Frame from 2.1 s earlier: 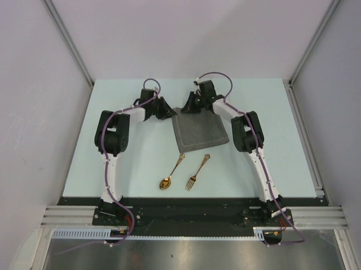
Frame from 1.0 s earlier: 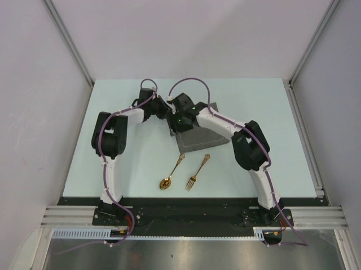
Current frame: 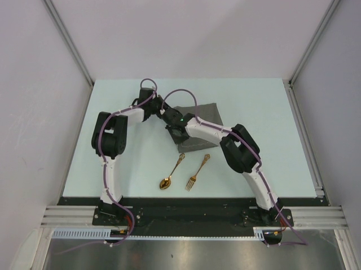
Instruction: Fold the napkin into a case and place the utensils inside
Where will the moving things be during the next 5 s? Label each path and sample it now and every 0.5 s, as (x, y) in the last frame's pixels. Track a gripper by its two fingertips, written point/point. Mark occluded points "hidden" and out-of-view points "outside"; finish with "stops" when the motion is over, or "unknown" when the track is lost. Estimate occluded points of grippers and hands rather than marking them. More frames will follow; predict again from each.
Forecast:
grey cloth napkin: (199, 127) (202, 126) (207, 125) stops
robot's left gripper: (177, 112)/(177, 112) (181, 110)/(181, 110) (194, 107)/(194, 107) (197, 108)/(197, 108) (198, 108)/(198, 108) (199, 106)/(199, 106) (199, 106)/(199, 106) (199, 106)/(199, 106) (199, 106)/(199, 106) (198, 106)/(200, 105) (199, 110)/(206, 104)
robot's right gripper: (179, 143)/(182, 141) (185, 139)/(185, 139) (196, 136)/(196, 136) (203, 136)/(203, 136) (205, 138)/(206, 139) (207, 137)/(213, 138) (211, 134)/(219, 136) (209, 134)/(214, 135) (207, 139)/(211, 140) (211, 138)/(211, 138) (212, 139)/(212, 139)

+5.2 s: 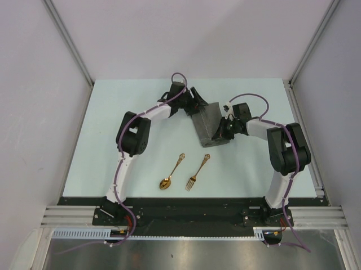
robot's left gripper: (200, 111)/(208, 104) (187, 96)/(192, 94) (184, 102)/(193, 100) (191, 101)/(196, 100) (197, 102)/(198, 101) (202, 104)/(203, 103) (202, 104)/(203, 103) (203, 105)/(204, 104) (203, 105)/(204, 105) (203, 106)/(204, 106) (195, 106)/(206, 101)
robot's right gripper: (213, 139)/(213, 139) (214, 139)/(214, 139) (215, 138)/(215, 138) (215, 138)/(215, 138) (214, 138)/(214, 138) (215, 140)/(215, 140) (213, 139)/(216, 140) (212, 131)/(219, 133) (212, 134)/(216, 135) (208, 136)/(209, 137) (214, 134)/(218, 135)

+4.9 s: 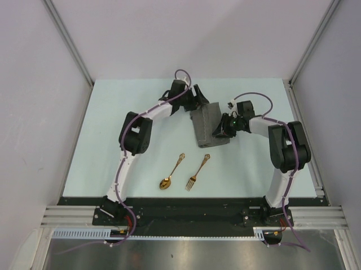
robot's left gripper: (197, 107)/(208, 102) (191, 108)/(204, 108) (205, 133)/(217, 141) (201, 137)/(211, 143) (203, 140)/(206, 142) (205, 142)/(205, 142) (210, 141)/(210, 141) (211, 143)/(211, 143) (212, 144)/(212, 144) (211, 143)/(212, 143) (203, 135)/(205, 134)
robot's right gripper: (213, 135)/(216, 136) (215, 134)/(218, 135) (216, 134)/(220, 136) (216, 136)/(219, 137) (216, 138)/(217, 139) (212, 141)/(212, 141) (210, 141)/(210, 141) (211, 141)/(211, 141) (214, 139)/(216, 140) (209, 139)/(209, 139) (210, 138)/(210, 138)

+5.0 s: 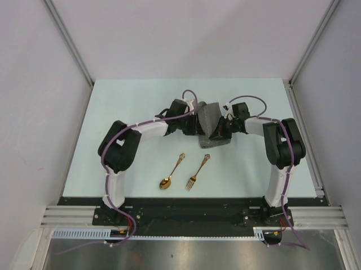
robot's left gripper: (203, 135)/(205, 135) (206, 140)/(207, 140) (204, 142)/(205, 142) (204, 145)/(205, 145) (194, 101)/(200, 100) (190, 99)/(196, 99) (196, 101)/(201, 101) (199, 104)/(201, 104) (203, 102)/(203, 102) (203, 105)/(206, 104) (198, 98)/(202, 96)
robot's right gripper: (210, 138)/(210, 138) (210, 138)/(210, 138) (210, 138)/(210, 138) (210, 138)/(210, 138) (210, 137)/(210, 137) (208, 128)/(209, 128) (207, 117)/(207, 117) (206, 113)/(206, 113) (204, 110)/(204, 110) stops

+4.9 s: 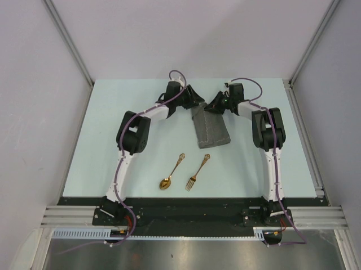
robot's left gripper: (199, 103)/(203, 100) (195, 100)/(196, 100) (196, 104)/(196, 104) (196, 106)/(196, 105) (196, 106)/(204, 104) (210, 128)/(223, 129) (219, 133)/(234, 136) (221, 135)/(231, 137) (222, 138)/(222, 138) (218, 136)/(218, 136) (217, 139)/(217, 139)
robot's right gripper: (205, 109)/(205, 109) (204, 109)/(205, 110) (199, 106)/(200, 106) (200, 105)/(200, 105) (200, 97)/(202, 98) (241, 100)/(251, 108) (249, 127)/(262, 136) (247, 120)/(260, 129) (231, 122)/(241, 131) (217, 117)/(225, 127) (216, 117)/(220, 122)

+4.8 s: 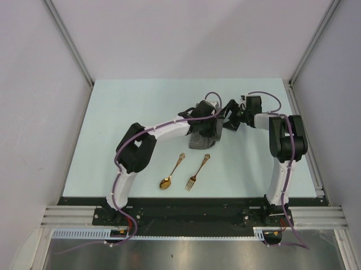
robot's left gripper: (217, 137)/(217, 137) (215, 140)/(220, 140) (208, 107)/(208, 107) (205, 114)/(205, 114) (205, 115)/(205, 115) (198, 117)/(204, 114) (206, 123)/(219, 123) (197, 129)/(206, 128) (202, 132)/(210, 131) (200, 126)/(206, 125) (196, 117)/(204, 115)
robot's right gripper: (215, 117)/(222, 125) (218, 120)/(219, 121) (218, 119)/(218, 119) (213, 117)/(214, 117) (203, 114)/(204, 114) (206, 115)/(206, 115) (205, 116)/(206, 117) (206, 118)/(209, 119) (215, 114)/(222, 120) (218, 110)/(222, 116) (217, 112)/(218, 113)

